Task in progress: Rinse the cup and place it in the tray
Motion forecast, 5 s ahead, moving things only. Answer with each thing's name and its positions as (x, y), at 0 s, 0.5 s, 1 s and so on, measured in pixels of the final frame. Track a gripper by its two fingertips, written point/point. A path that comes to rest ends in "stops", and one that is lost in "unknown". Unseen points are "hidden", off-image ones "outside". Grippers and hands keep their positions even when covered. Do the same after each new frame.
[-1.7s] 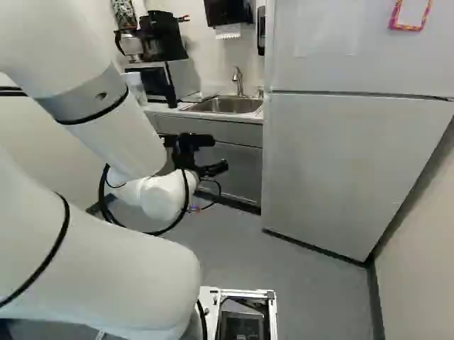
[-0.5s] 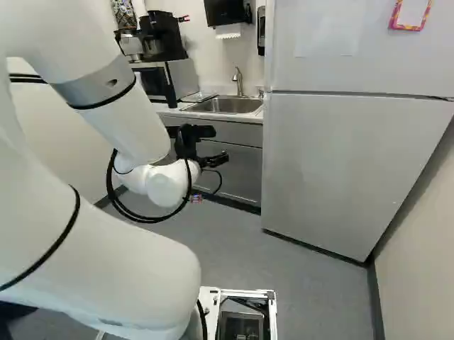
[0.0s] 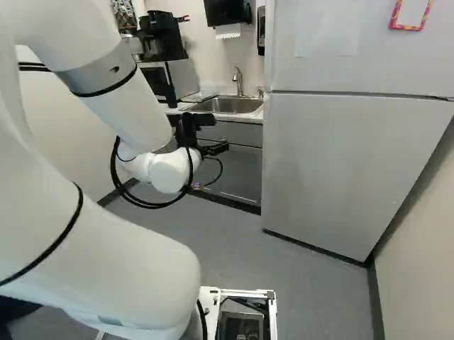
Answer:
black robot gripper: (189, 140)/(228, 144) (189, 132)/(228, 136) (189, 125)/(228, 129) (189, 119)/(228, 123) (189, 113)/(228, 116) (189, 106)/(228, 109) (189, 100)/(228, 102) (189, 93)/(228, 96) (189, 87)/(228, 89) (189, 81)/(228, 82) (189, 76)/(228, 77)

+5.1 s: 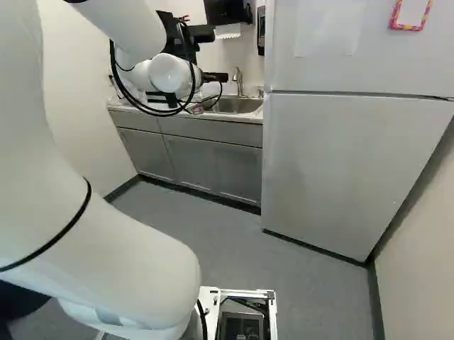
dark blue cup: (171, 97) (170, 98) (168, 99) (163, 101) (164, 103) (172, 104) (180, 105) (182, 108) (178, 111) (174, 114) (171, 116)
metal faucet handle: (238, 72) (238, 72) (238, 72) (236, 73) (239, 73) (251, 74) (265, 75) (271, 76) (274, 78) (277, 79) (280, 80)

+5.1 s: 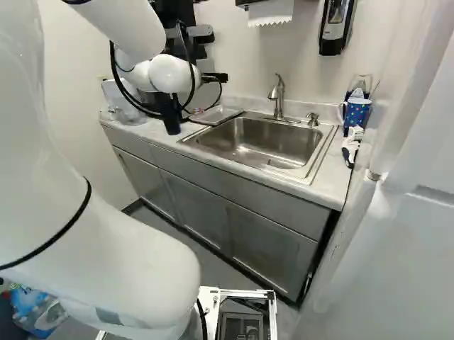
black robot gripper: (189, 76)/(228, 77) (189, 76)/(228, 77) (199, 76)/(236, 77) (211, 75)/(248, 76) (224, 74)/(259, 76) (235, 74)/(268, 76) (243, 76)/(274, 77) (249, 77)/(279, 78) (252, 77)/(282, 78) stops

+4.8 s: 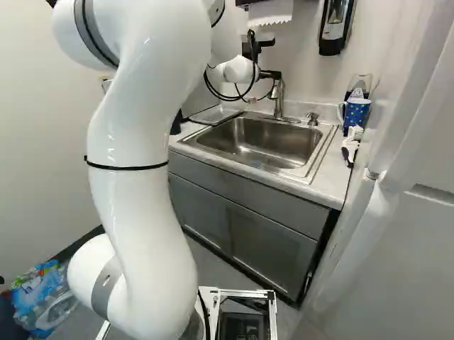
black robot gripper: (252, 74)/(281, 76) (251, 73)/(280, 74) (249, 71)/(279, 73) (244, 73)/(275, 74) (234, 81)/(267, 82) (226, 94)/(260, 96) (226, 112)/(260, 114) (232, 124)/(267, 127) (238, 132)/(273, 136) (238, 132)/(274, 136) (229, 130)/(265, 134)

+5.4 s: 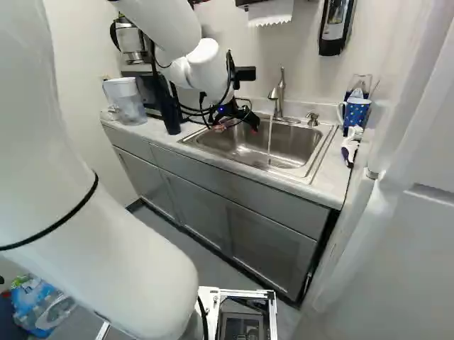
black robot gripper: (219, 129)/(255, 132) (206, 127)/(242, 131) (194, 126)/(231, 130) (182, 126)/(220, 129) (171, 125)/(209, 127) (162, 121)/(200, 123) (158, 113)/(195, 115) (157, 103)/(194, 105) (152, 95)/(188, 96) (147, 91)/(182, 92) (149, 97)/(184, 98)

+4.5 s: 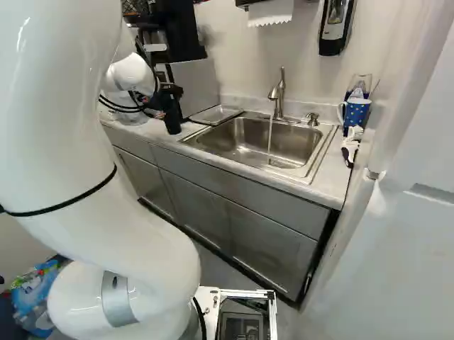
black robot gripper: (147, 91)/(182, 92) (149, 97)/(184, 98) (152, 102)/(185, 104) (154, 107)/(186, 108) (156, 109)/(186, 111) (157, 109)/(187, 110) (157, 108)/(187, 109) (158, 108)/(185, 108) (160, 108)/(180, 108) (161, 106)/(179, 107) (166, 101)/(184, 102)

